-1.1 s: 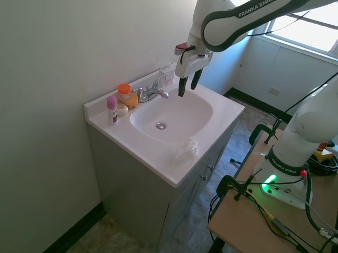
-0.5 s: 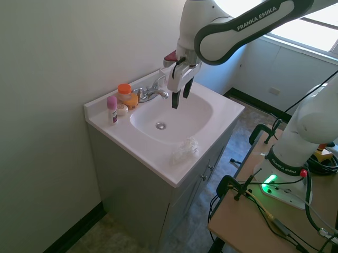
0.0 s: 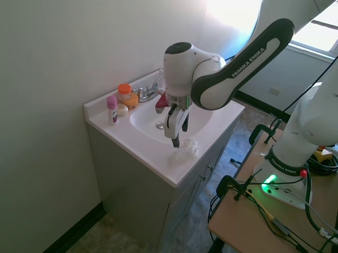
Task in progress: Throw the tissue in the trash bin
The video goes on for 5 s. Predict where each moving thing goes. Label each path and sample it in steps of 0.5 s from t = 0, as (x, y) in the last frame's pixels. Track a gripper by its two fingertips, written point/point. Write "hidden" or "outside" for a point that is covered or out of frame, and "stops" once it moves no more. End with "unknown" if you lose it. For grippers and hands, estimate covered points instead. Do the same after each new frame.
crumpled white tissue: (185, 150) (187, 151) (188, 152) (187, 140) (189, 109) (191, 78) (214, 56) (213, 66) (210, 84) (208, 90) hidden
gripper: (184, 128)/(177, 142) (191, 138)/(184, 154) (190, 140)/(183, 152) (189, 142)/(185, 147) (186, 143)/(186, 144) (181, 91)/(181, 91) (215, 50)/(215, 50) (215, 64)/(215, 64) (213, 83)/(213, 83) (207, 88)/(207, 88) (209, 87)/(206, 86)

